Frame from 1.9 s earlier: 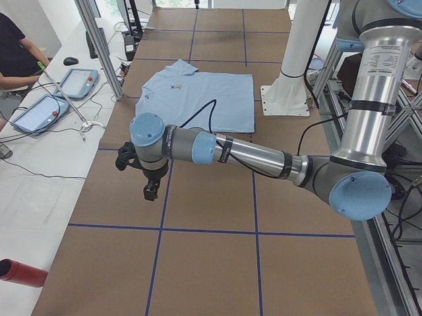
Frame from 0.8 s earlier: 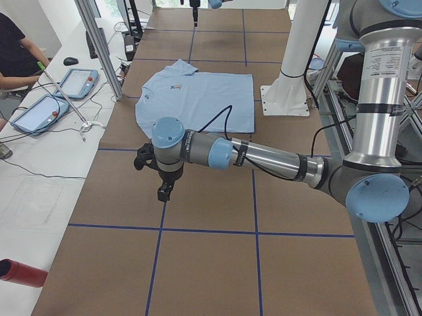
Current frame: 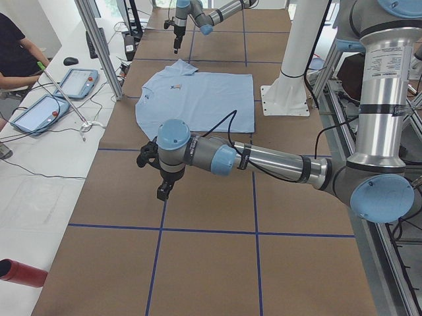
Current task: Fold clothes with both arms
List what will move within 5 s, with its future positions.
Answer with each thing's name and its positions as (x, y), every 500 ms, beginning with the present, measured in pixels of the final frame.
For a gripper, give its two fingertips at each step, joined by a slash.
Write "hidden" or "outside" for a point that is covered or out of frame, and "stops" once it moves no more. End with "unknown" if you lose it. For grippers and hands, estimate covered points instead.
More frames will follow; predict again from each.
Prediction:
robot's left gripper: (165, 197)/(177, 177) (164, 198)/(176, 178) (164, 198)/(176, 178) (164, 198)/(176, 178) (164, 196)/(176, 176) (163, 193)/(176, 174) (166, 181)/(176, 162) (169, 145)/(173, 127) (162, 144)/(163, 131) (156, 149)/(157, 139) (158, 151)/(158, 144)
robot's right gripper: (177, 54)/(180, 49) (177, 61)/(179, 55) (178, 62)/(180, 57) (180, 60)/(180, 60) (176, 66)/(176, 66) (171, 78)/(171, 78) (169, 80)/(172, 78) (173, 59)/(179, 56) (178, 49)/(184, 47) stops

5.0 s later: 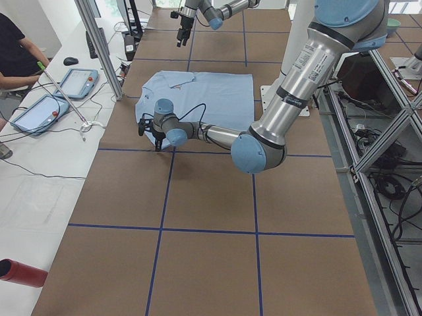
robot's left gripper: (157, 151)/(158, 143) (158, 148)/(158, 148) (158, 150)/(158, 147) (158, 153)/(159, 145) (158, 152)/(159, 146) (160, 148)/(160, 147) (162, 126)/(162, 126) (170, 113)/(170, 112) (169, 109)/(169, 109) (176, 99)/(175, 93) (192, 101)/(191, 90)
robot's right gripper: (179, 48)/(184, 46) (179, 48)/(184, 47) (179, 48)/(184, 47) (179, 48)/(184, 47) (179, 48)/(184, 47) (179, 48)/(184, 47) (178, 47)/(183, 46) (178, 47)/(183, 46) (178, 47)/(183, 46) (182, 48)/(187, 47) (212, 63)/(217, 62)

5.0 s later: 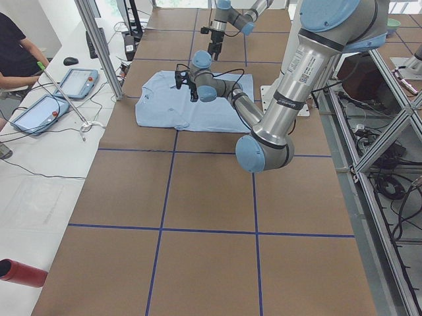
robot's left gripper: (192, 101)/(191, 90) (195, 103)/(194, 92) (198, 104)/(196, 93) (199, 105)/(197, 93) (200, 105)/(198, 93) (210, 105)/(207, 93) (236, 115)/(232, 105) (247, 130)/(243, 122) (252, 132)/(247, 125) (255, 132)/(251, 126) (254, 130)/(254, 129)
robot's right gripper: (211, 62)/(216, 61) (239, 75)/(244, 71) (246, 78)/(252, 73) (249, 78)/(252, 75) (251, 77)/(252, 76) (253, 76)/(253, 76) stops

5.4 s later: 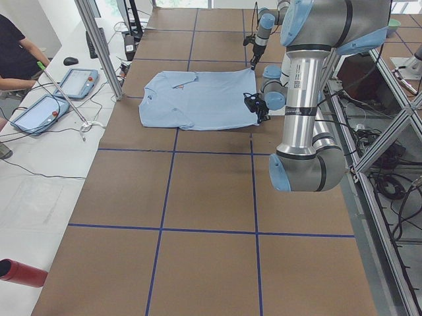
light blue T-shirt: (200, 100) (198, 99) (191, 99) (184, 100) (180, 100) (176, 100) stops
robot's left gripper: (259, 123)/(259, 123) (260, 108)/(260, 108) (222, 103)/(222, 103) (183, 115)/(183, 115) (162, 122)/(162, 122) (156, 121)/(156, 121) (154, 120)/(154, 120) (153, 121)/(153, 120) (151, 122)/(151, 116) (154, 121)/(154, 114) (156, 122)/(156, 115)
robot's right gripper: (253, 70)/(253, 70) (250, 62)/(250, 62) (220, 61)/(220, 61) (188, 62)/(188, 62) (170, 67)/(170, 67) (165, 68)/(165, 68) (163, 66)/(163, 66) (163, 66)/(163, 66) (162, 67)/(163, 65) (166, 67)/(169, 63) (191, 69)/(195, 65)

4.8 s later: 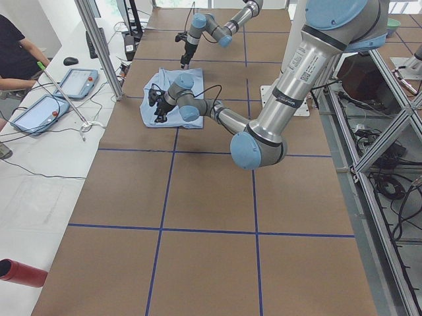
light blue T-shirt: (173, 99) (173, 99) (173, 99) (176, 97) (179, 95) (196, 91) (215, 88) (233, 86) stops
robot's left gripper: (156, 122)/(156, 115) (156, 122)/(156, 115) (157, 122)/(156, 115) (156, 122)/(156, 116) (157, 122)/(156, 115) (160, 111)/(161, 104) (171, 106)/(172, 98) (179, 105)/(179, 97) (201, 107)/(198, 98) (228, 113)/(224, 105) (230, 116)/(227, 109)
robot's right gripper: (184, 68)/(188, 65) (197, 70)/(202, 66) (199, 71)/(204, 68) (201, 71)/(201, 70) (207, 65)/(207, 65) (229, 62)/(229, 61) (264, 64)/(264, 64) (279, 69)/(281, 65) (257, 66)/(262, 61) (223, 59)/(229, 56) (216, 58)/(222, 55)

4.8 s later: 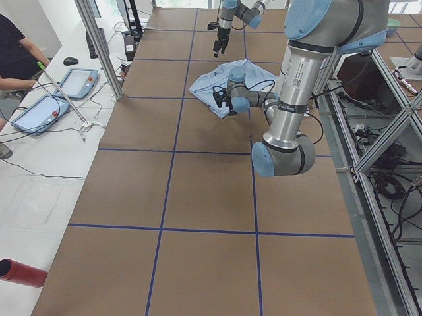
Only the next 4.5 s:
light blue T-shirt: (233, 86) (230, 87) (227, 88) (221, 91) (210, 96) (198, 101) (194, 102) stops
robot's left gripper: (231, 115)/(227, 107) (228, 117)/(225, 111) (223, 115)/(223, 114) (198, 115)/(198, 115) (161, 108)/(161, 108) (154, 111)/(154, 106) (164, 114)/(164, 106) stops
robot's right gripper: (216, 58)/(223, 55) (216, 58)/(222, 55) (215, 59)/(221, 55) (215, 59)/(221, 55) (212, 61)/(218, 58) (211, 65)/(217, 63) (219, 82)/(223, 76) (225, 93)/(223, 84) (229, 94)/(225, 84) (230, 85)/(226, 76)

